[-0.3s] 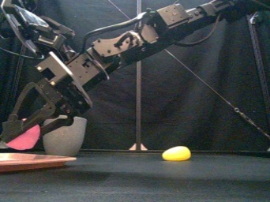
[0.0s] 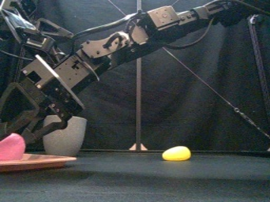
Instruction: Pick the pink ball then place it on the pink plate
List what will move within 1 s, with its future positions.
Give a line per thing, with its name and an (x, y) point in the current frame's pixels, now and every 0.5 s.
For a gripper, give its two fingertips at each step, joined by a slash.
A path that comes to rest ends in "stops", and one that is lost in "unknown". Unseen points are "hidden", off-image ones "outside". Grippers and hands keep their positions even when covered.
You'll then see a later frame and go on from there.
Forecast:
left gripper: (73, 36)/(72, 35) (74, 40)/(72, 39) (72, 44)/(70, 42)
right gripper: (0, 141)/(23, 143) (16, 137)/(39, 137) (89, 75)/(95, 89)

